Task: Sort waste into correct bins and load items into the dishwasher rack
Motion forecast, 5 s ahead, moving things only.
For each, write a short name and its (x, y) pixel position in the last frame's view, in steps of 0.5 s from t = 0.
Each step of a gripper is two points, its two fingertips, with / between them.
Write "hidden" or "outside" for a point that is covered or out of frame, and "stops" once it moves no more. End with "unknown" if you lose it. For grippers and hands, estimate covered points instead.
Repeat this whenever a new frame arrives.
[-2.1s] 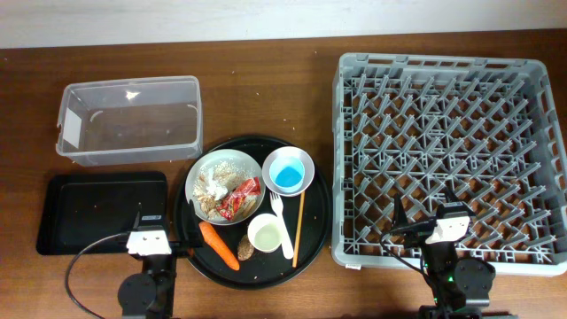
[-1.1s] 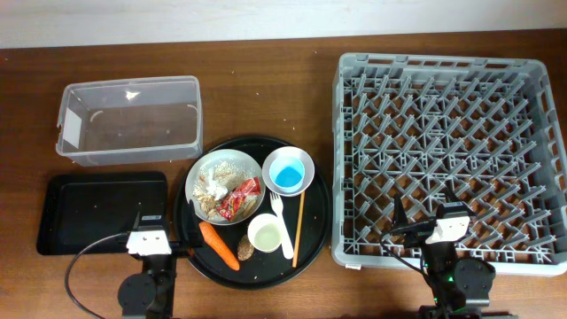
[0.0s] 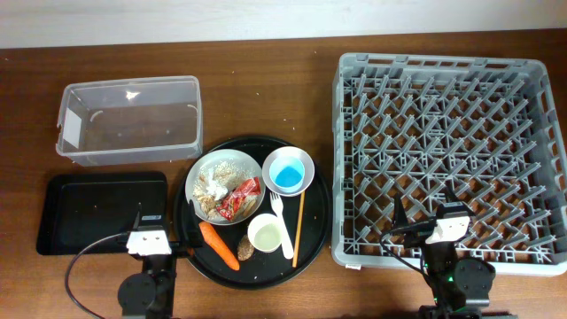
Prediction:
crumpled white tissue: (215, 187) (215, 187) (215, 187) (215, 187) (215, 186) (214, 185) (214, 184) (212, 181) (210, 178) (207, 175) hidden
robot's left gripper: (141, 204)/(190, 201) (142, 204)/(190, 202) (149, 211)/(197, 211) (151, 191)/(199, 192) (158, 177)/(205, 176) (196, 180)/(221, 177) (206, 174)/(219, 173) (203, 169)/(215, 168) (194, 160)/(206, 159) (203, 167)/(210, 167) (205, 167)/(205, 167)
robot's right gripper: (397, 194)/(444, 189) (393, 195)/(440, 187) (393, 200)/(436, 195) (397, 200)/(441, 203) (390, 199)/(432, 206) stops

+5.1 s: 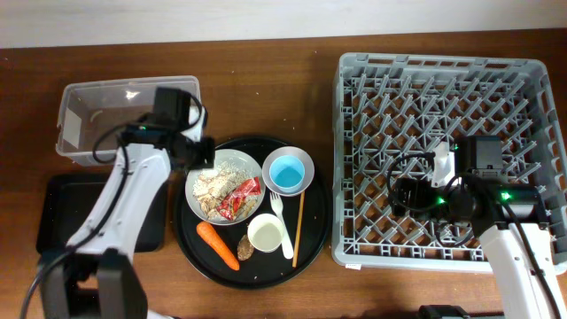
red wrapper: (238, 198) (238, 198) (238, 198) (238, 198) (238, 198) (231, 159) (193, 132) (167, 131) (161, 130) (155, 129) hidden
blue cup: (287, 172) (287, 172) (287, 172) (287, 172) (287, 172) (287, 172) (287, 172) (287, 172) (288, 173) (289, 174) (271, 142)
robot's left gripper: (204, 158)/(204, 158) (155, 104)/(165, 103) (193, 145)/(208, 144) (226, 205)/(240, 207) (225, 193)/(238, 195) (231, 194)/(231, 194) (161, 111)/(162, 111) (154, 125)/(183, 122) (257, 152)/(275, 155) (278, 172)/(279, 172) (256, 140)/(256, 140)

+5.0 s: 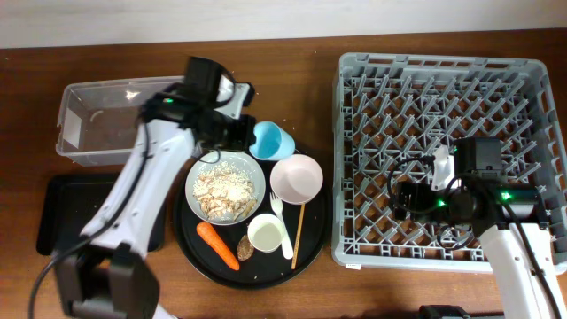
blue cup: (271, 142) (311, 157) (328, 164) (341, 173) (347, 171) (351, 166) (359, 162) (415, 153) (518, 173) (517, 211) (514, 213)
robot's left gripper: (256, 140)/(256, 140) (294, 150)/(294, 150) (311, 155)/(311, 155) (323, 158)/(323, 158) (335, 159)/(335, 159) (336, 156)/(336, 156) (309, 154)/(313, 156) (223, 147)/(228, 147) (215, 148)/(220, 148) stops
robot's right gripper: (390, 204)/(433, 212) (350, 182)/(370, 165) (352, 193)/(353, 166) (353, 193)/(353, 166) (352, 190)/(352, 167) (352, 186)/(353, 169) (351, 179)/(356, 165) (413, 162)/(433, 164) (515, 185)/(539, 202) (513, 203)/(537, 223) (498, 191)/(529, 221)

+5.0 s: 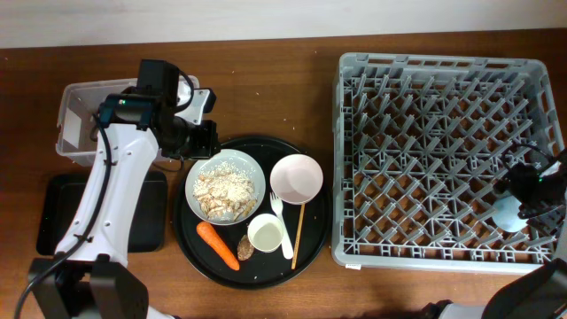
white cup: (266, 232) (266, 232) (266, 232) (267, 229) (303, 157) (323, 146) (323, 147) (323, 147) (363, 152) (461, 164) (496, 175)
robot's left gripper: (215, 149)/(220, 149) (226, 168)/(239, 169) (246, 226)/(258, 228) (253, 227)/(253, 227) (297, 140)/(297, 140) (305, 141)/(305, 141) (308, 143)/(308, 143) (307, 142)/(308, 144) (262, 156)/(275, 156) (233, 160)/(249, 160) (233, 160)/(249, 160)
robot's right gripper: (498, 191)/(529, 221) (425, 170)/(459, 184) (396, 179)/(433, 183) (397, 179)/(434, 184) (367, 172)/(389, 165) (340, 171)/(343, 151) (334, 165)/(335, 143) (334, 160)/(334, 145) (363, 145)/(373, 136) (475, 153)/(496, 161) (491, 178)/(513, 189)

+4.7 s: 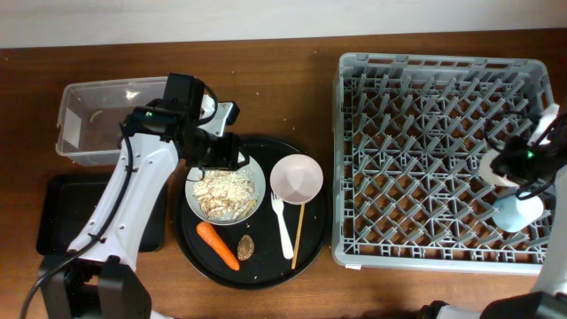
white cup: (500, 168) (494, 179) (489, 187) hidden (489, 187) stops
pink bowl: (296, 179) (296, 179) (296, 179) (296, 179) (296, 179) (295, 179) (298, 175) (321, 145) (388, 123) (484, 107) (540, 98)
robot's left gripper: (233, 160)/(249, 160) (231, 160)/(251, 160) (229, 163)/(250, 163) (210, 179)/(234, 178) (152, 194)/(179, 183) stops
robot's right gripper: (498, 167)/(521, 178) (481, 180)/(512, 195) (465, 162)/(496, 179) (358, 173)/(393, 164) (297, 186)/(329, 165) (301, 180)/(328, 167) (312, 180)/(317, 178) (321, 150)/(321, 150) (476, 86)/(477, 86) outside (537, 104)/(537, 104)

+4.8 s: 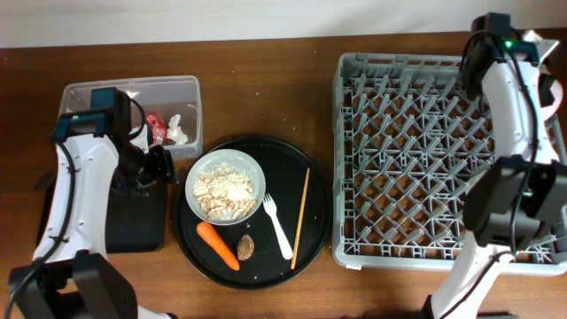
pink bowl: (542, 97) (537, 98) (531, 98) (526, 99) (518, 100) (510, 103) (485, 109) (485, 110) hidden hidden hidden
robot's left gripper: (151, 192)/(178, 181) (150, 191)/(178, 180) (150, 191)/(178, 180) (150, 190)/(178, 179) (150, 190)/(178, 179) (150, 190)/(178, 179) (150, 190)/(178, 179) (150, 190)/(178, 178) (172, 181)/(200, 173) (259, 175)/(286, 180) (262, 185)/(282, 187)
robot's right gripper: (551, 101)/(551, 101) (530, 106)/(530, 106) (537, 105)/(537, 105) (527, 98)/(528, 98) (529, 98)/(529, 98) (523, 103)/(523, 103) (471, 109)/(487, 109) (444, 106)/(472, 111) (393, 153)/(424, 154) (394, 159)/(425, 159) (394, 160)/(425, 160)

